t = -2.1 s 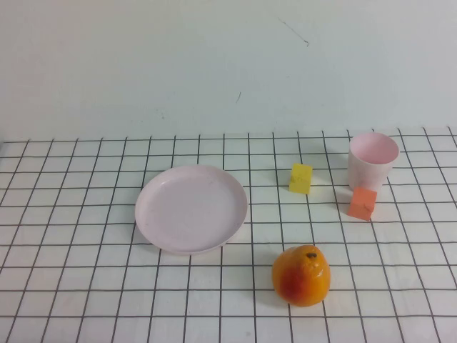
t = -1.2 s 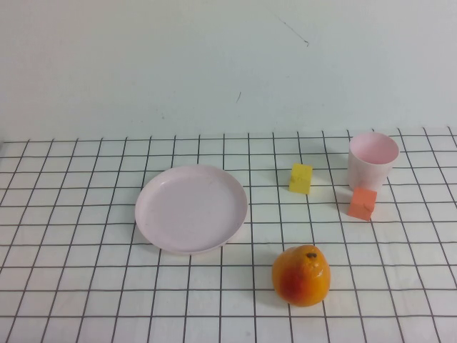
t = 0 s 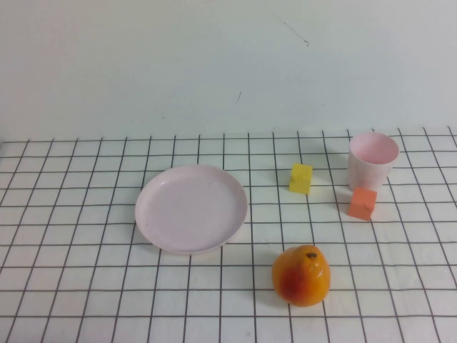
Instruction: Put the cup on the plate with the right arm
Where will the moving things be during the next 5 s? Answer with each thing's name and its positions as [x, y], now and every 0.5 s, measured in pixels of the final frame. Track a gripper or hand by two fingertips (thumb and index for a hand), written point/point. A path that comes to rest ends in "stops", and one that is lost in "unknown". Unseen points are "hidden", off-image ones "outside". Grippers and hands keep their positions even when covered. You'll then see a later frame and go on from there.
pink cup: [373, 162] [373, 162] [373, 162] [373, 162] [373, 162] [364, 156] [304, 142] [203, 187] [195, 190] [188, 194] [188, 194]
robot's right gripper: outside outside outside outside [409, 131]/[439, 125] [385, 153]/[398, 151] [304, 115]/[305, 114] [212, 172]/[213, 171] [192, 164]/[201, 157] [257, 65]/[257, 64] outside

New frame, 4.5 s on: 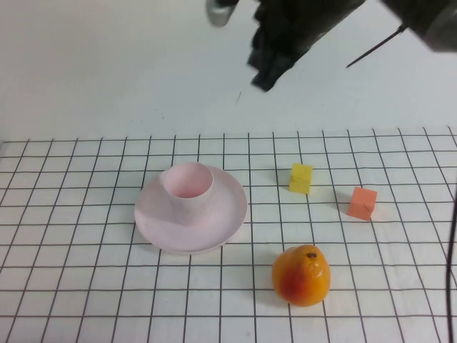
robot's right gripper: [257, 65]/[257, 64] outside outside outside outside outside outside outside outside outside outside

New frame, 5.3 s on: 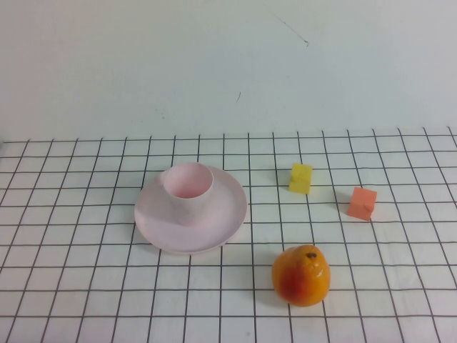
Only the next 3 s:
pink cup: [188, 194] [188, 194] [188, 194] [210, 195] [233, 197] [242, 198] [330, 180]
pink plate: [191, 209] [191, 209] [191, 209] [214, 211] [237, 213] [246, 214] [246, 214]
orange-red pear: [301, 276] [301, 276] [301, 276] [252, 275] [204, 273] [181, 272] [179, 272]
human hand: outside outside [274, 221]/[256, 201] [239, 248]/[218, 223] [203, 276]/[179, 245] [220, 226]/[207, 201] [337, 165]/[333, 147]

